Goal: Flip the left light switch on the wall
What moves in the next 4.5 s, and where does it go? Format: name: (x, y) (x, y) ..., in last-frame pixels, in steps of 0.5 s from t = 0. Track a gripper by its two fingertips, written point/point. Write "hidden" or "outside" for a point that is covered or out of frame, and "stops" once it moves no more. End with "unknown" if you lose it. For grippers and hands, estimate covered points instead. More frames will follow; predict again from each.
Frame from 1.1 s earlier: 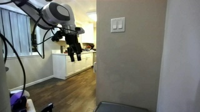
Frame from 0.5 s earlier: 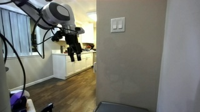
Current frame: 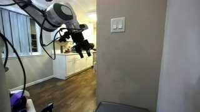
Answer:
gripper: (90, 56)/(83, 58) (102, 44)/(96, 45) (107, 35)/(104, 36) (108, 31)/(108, 31) (112, 30)/(112, 30) (114, 28)/(114, 28) (114, 28)/(114, 28) (114, 32)/(114, 32) (114, 36)/(114, 36) (114, 35)/(112, 36)

